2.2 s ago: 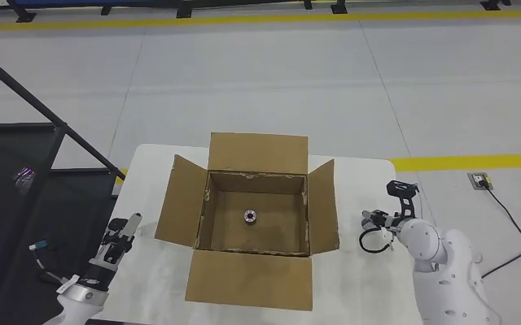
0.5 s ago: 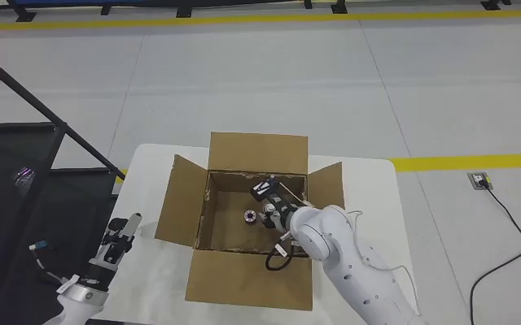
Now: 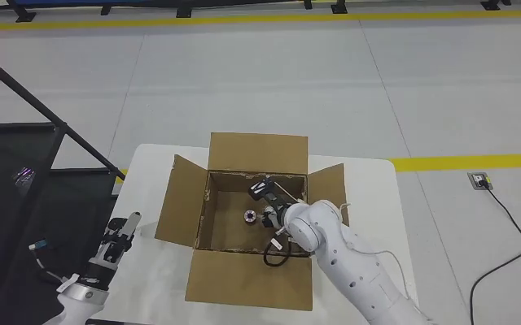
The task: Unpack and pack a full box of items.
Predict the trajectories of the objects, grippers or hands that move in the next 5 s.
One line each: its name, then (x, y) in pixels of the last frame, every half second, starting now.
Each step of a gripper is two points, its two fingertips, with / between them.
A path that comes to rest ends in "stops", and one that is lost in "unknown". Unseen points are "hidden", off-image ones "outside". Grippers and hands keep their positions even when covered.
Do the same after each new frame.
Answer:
robot's left gripper: (123, 221)/(137, 214) (135, 216)/(154, 213) (176, 220)/(201, 229) (204, 227)/(232, 238) (213, 226)/(242, 230) (212, 225)/(241, 230) (207, 223)/(236, 227) (153, 242)/(172, 248) (191, 285)/(199, 313) (198, 281)/(192, 308) (204, 255)/(194, 264)
robot's right gripper: (256, 219)/(276, 204) (234, 213)/(266, 189) (298, 199)/(344, 178) (299, 221)/(315, 200) (264, 216)/(275, 191) (302, 202)/(325, 188) (268, 217)/(285, 203) (254, 219)/(275, 203) (254, 213)/(278, 196) (276, 171)/(304, 158) (289, 155)/(316, 154)

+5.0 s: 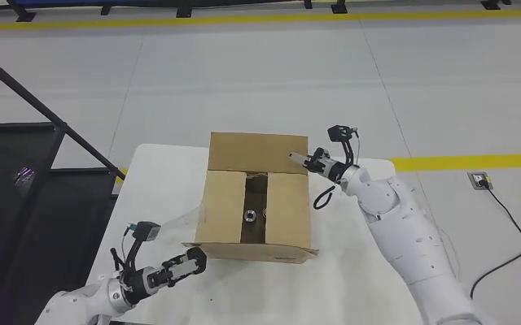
clear packing tape strip: (173, 223) (173, 223) (173, 223) (173, 223) (173, 223) (173, 223) (173, 223) (171, 225) (163, 220) (152, 209) (160, 194)
robot's left gripper: (204, 255)/(194, 264) (209, 241)/(210, 240) (212, 233)/(229, 238) (215, 230)/(237, 235) (213, 221)/(240, 225) (159, 220)/(178, 207) (160, 235)/(162, 213) (177, 242)/(167, 214) (170, 217)/(154, 193) (158, 204)/(147, 186) (179, 193)/(179, 178)
robot's right gripper: (289, 155)/(316, 154) (292, 146)/(303, 148) (299, 157)/(296, 153) (291, 180)/(294, 183) (282, 194)/(285, 200) (280, 198)/(285, 205) stops

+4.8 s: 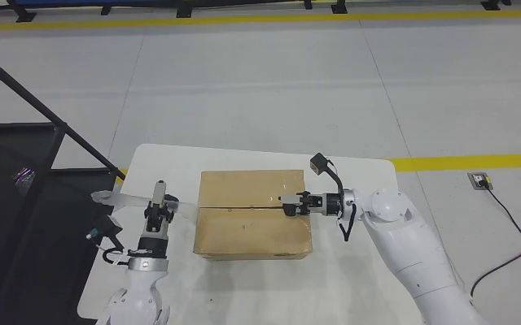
clear packing tape strip: (145, 202) (182, 182) (202, 188) (215, 194) (228, 201) (239, 209) (243, 212) stops
robot's left gripper: (167, 197)/(160, 182) (196, 190)/(202, 177) (208, 190)/(221, 178) (226, 192)/(246, 183) (244, 195)/(269, 187) (256, 196)/(282, 189) (190, 181)/(190, 167) (169, 206)/(169, 191) (175, 204)/(176, 188) (207, 210)/(213, 197) (220, 209)/(226, 193)
robot's right gripper: (280, 198)/(285, 205) (283, 199)/(286, 202) (290, 201)/(291, 200) (297, 204)/(296, 203) (308, 205)/(304, 203) (315, 206)/(308, 201) (302, 218)/(288, 204) (259, 215)/(268, 208) (253, 208)/(264, 207) (246, 200)/(259, 206) (252, 200)/(263, 208)

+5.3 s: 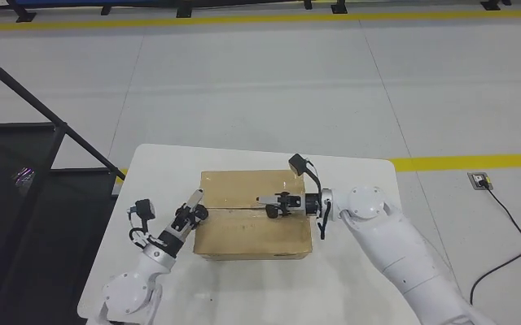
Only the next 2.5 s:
robot's left gripper: (200, 207)/(199, 190) (185, 212)/(180, 191) (193, 215)/(186, 194) (192, 216)/(185, 196) (193, 214)/(184, 196) (186, 212)/(175, 195)
robot's right gripper: (258, 198)/(268, 207) (243, 200)/(259, 208) (213, 207)/(233, 213) (221, 206)/(238, 212) (261, 198)/(274, 209) (299, 188)/(306, 204)

